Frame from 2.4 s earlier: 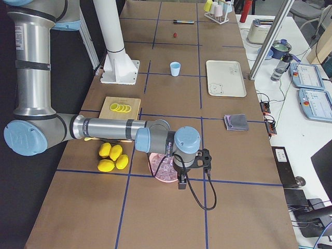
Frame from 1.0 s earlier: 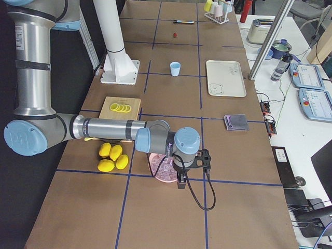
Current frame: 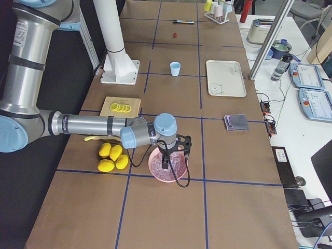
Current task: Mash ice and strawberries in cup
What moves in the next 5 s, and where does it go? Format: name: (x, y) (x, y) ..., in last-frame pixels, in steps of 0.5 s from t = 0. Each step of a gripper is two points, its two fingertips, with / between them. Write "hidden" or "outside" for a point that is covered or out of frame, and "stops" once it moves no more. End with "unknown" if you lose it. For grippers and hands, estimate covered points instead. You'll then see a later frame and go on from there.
clear ice cube: (172, 160) (172, 160) (172, 160) (172, 160) (172, 160) (172, 159) (172, 159) (173, 152) (175, 125) (179, 85) (177, 75)
robot's right gripper: (169, 148)/(166, 165) (169, 148)/(162, 162) (168, 150)/(160, 163) (168, 152)/(160, 163) (168, 154)/(161, 165) (167, 155)/(161, 164) (166, 157)/(164, 161) (169, 150)/(167, 154) (175, 123)/(173, 127) (179, 84)/(176, 87) (173, 64)/(171, 67)

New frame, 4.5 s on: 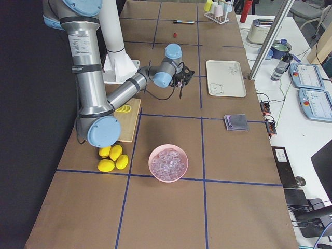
clear ice cube: (179, 85) (177, 75) (175, 66) (174, 61) hidden hidden hidden hidden hidden hidden hidden
robot's right gripper: (178, 84)/(176, 87) (173, 64)/(171, 67) (173, 60)/(171, 63) (174, 60)/(171, 62) (175, 59)/(171, 63) (179, 74)/(174, 81) (181, 106)/(178, 116) (178, 136)/(179, 148) (177, 149)/(178, 164) (173, 152)/(174, 167) (172, 155)/(173, 170)

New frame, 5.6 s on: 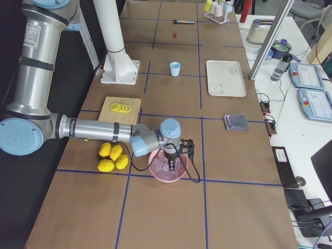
clear ice cube: (172, 169) (174, 159) (176, 148) (177, 128) (176, 97) (175, 66) (175, 62) hidden hidden hidden hidden
robot's right gripper: (172, 159)/(172, 169) (174, 160)/(174, 165) (178, 151)/(178, 156) (181, 120)/(181, 124) (182, 80)/(181, 83) (175, 62)/(174, 65) (174, 59)/(172, 62) (174, 59)/(172, 63) (176, 57)/(172, 64) (180, 76)/(176, 85) (179, 111)/(177, 125)

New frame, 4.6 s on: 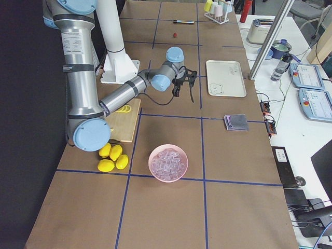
clear ice cube: (168, 170) (168, 170) (168, 170) (168, 170) (168, 170) (168, 170) (168, 170) (169, 169) (175, 135) (180, 97) (180, 69)
robot's right gripper: (181, 85)/(177, 96) (176, 123)/(174, 137) (171, 147)/(165, 162) (173, 159)/(165, 173) (177, 161)/(169, 175) (174, 161)/(166, 173) (170, 162)/(163, 172) (167, 164)/(164, 168) (174, 140)/(171, 144) (181, 94)/(178, 97) (178, 65)/(175, 67)

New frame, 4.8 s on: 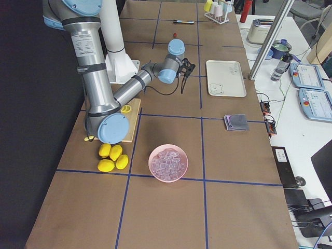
clear ice cube: (182, 75) (178, 62) (176, 61) hidden hidden hidden hidden hidden hidden hidden hidden
robot's left gripper: outside outside outside outside outside outside (179, 8)/(179, 11) (178, 21)/(177, 25) (175, 29)/(175, 34) (175, 32)/(175, 37) (175, 33)/(175, 38)
robot's right gripper: (178, 73)/(176, 76) (176, 60)/(174, 62) (176, 58)/(174, 61) (177, 58)/(173, 62) (179, 55)/(173, 63) (187, 69)/(180, 80) (187, 90)/(181, 103) (187, 94)/(182, 106) stops

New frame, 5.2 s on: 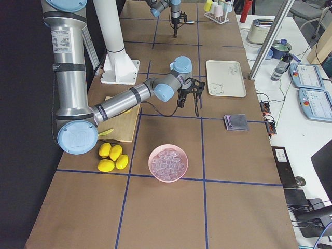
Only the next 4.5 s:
red strawberry: (175, 35) (177, 39) (179, 43) (179, 48) (178, 53) hidden hidden hidden hidden hidden
robot's left gripper: (175, 33)/(174, 38) (174, 35)/(174, 37) (179, 40)/(180, 42) (179, 51)/(179, 51) (178, 58)/(178, 58) (177, 58)/(178, 59) (177, 58)/(178, 59) (177, 56)/(179, 57) (186, 43)/(187, 44) (193, 20)/(192, 22)
robot's right gripper: (187, 93)/(182, 106) (187, 93)/(182, 106) (188, 93)/(183, 106) (189, 92)/(184, 105) (189, 92)/(184, 105) (189, 92)/(184, 105) (189, 93)/(184, 106) (189, 94)/(184, 106) (194, 102)/(190, 116) (197, 122)/(196, 138)

